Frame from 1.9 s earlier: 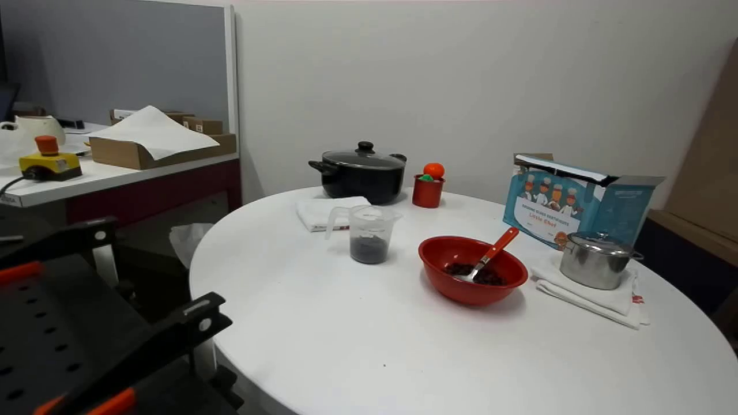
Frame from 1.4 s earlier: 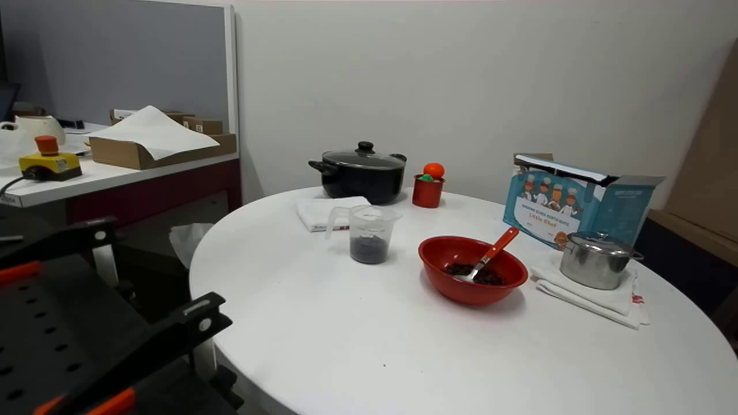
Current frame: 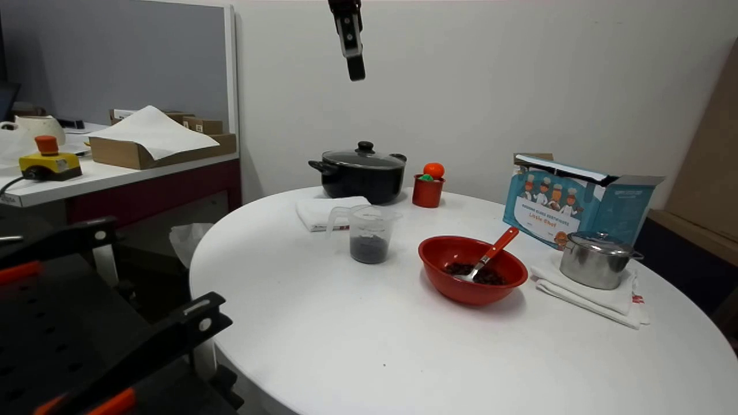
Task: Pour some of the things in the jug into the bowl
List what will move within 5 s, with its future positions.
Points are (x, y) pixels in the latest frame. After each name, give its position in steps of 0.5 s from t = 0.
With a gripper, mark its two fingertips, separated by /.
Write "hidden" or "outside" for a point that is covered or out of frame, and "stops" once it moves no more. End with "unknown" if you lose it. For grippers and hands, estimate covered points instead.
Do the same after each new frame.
clear plastic measuring jug: (368, 233) (368, 233) (368, 233) (368, 233) (368, 233) (369, 231) (374, 224) (385, 212) (393, 200) (413, 199) (437, 195)
gripper: (356, 57)/(360, 80) (348, 121)/(351, 129) (350, 164)/(351, 162) (342, 197)/(341, 191) (338, 219)/(339, 213) (337, 227)/(337, 224) (339, 223)/(339, 220) (354, 209)/(353, 206) (358, 190)/(358, 185) (381, 186)/(382, 180) (405, 172)/(408, 164)

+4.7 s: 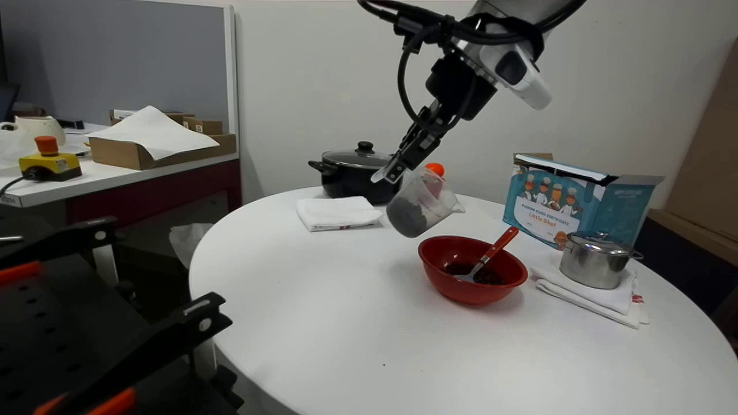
clear plastic measuring jug: (421, 201) (445, 192) (448, 193) (447, 199) (448, 206) (450, 201) (453, 196) (447, 191) (438, 186) (440, 188) (444, 191)
gripper: (387, 183)/(389, 177) (415, 168)/(419, 160) (423, 170)/(429, 160) (412, 174)/(420, 166) (423, 180)/(433, 172) (431, 179)/(442, 171) (438, 163)/(450, 154) (425, 157)/(436, 148) (414, 155)/(426, 147) (418, 159)/(430, 151) (420, 158)/(432, 149)

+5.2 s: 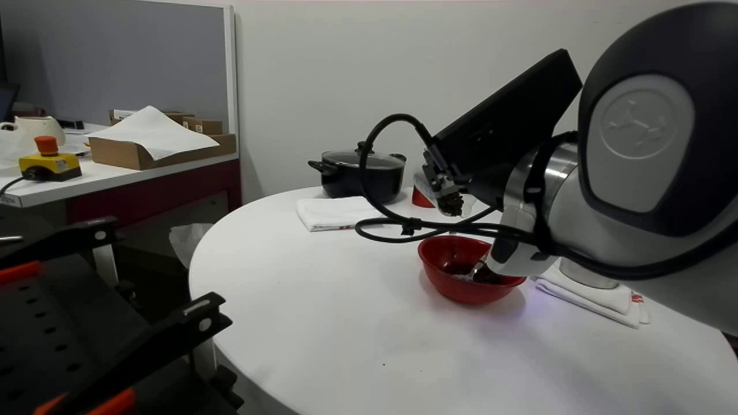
clear plastic measuring jug: (445, 190) (450, 191) (454, 189) (456, 186) (459, 182) (460, 182) (456, 188) (452, 194) (424, 197) (416, 206) (425, 203)
gripper: (420, 156)/(433, 147) (426, 157)/(439, 148) (429, 155)/(442, 146) (429, 150)/(442, 141) (433, 148)/(447, 139) (436, 149)/(450, 140) (444, 164)/(457, 155) (432, 170)/(443, 160) (394, 178)/(402, 169) (381, 192)/(386, 184) (396, 188)/(398, 183)

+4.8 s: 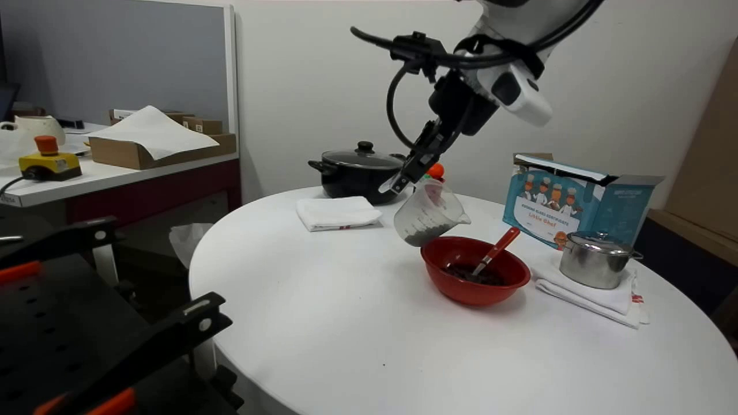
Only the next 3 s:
clear plastic measuring jug: (428, 212) (418, 190) (383, 173) (376, 180) (371, 207) (358, 227) (357, 230)
gripper: (393, 194)/(396, 188) (382, 176)/(382, 173) (346, 164)/(345, 165) (342, 179)/(340, 181) (339, 209)/(336, 209) (326, 230)/(323, 230) (329, 215)/(318, 214)

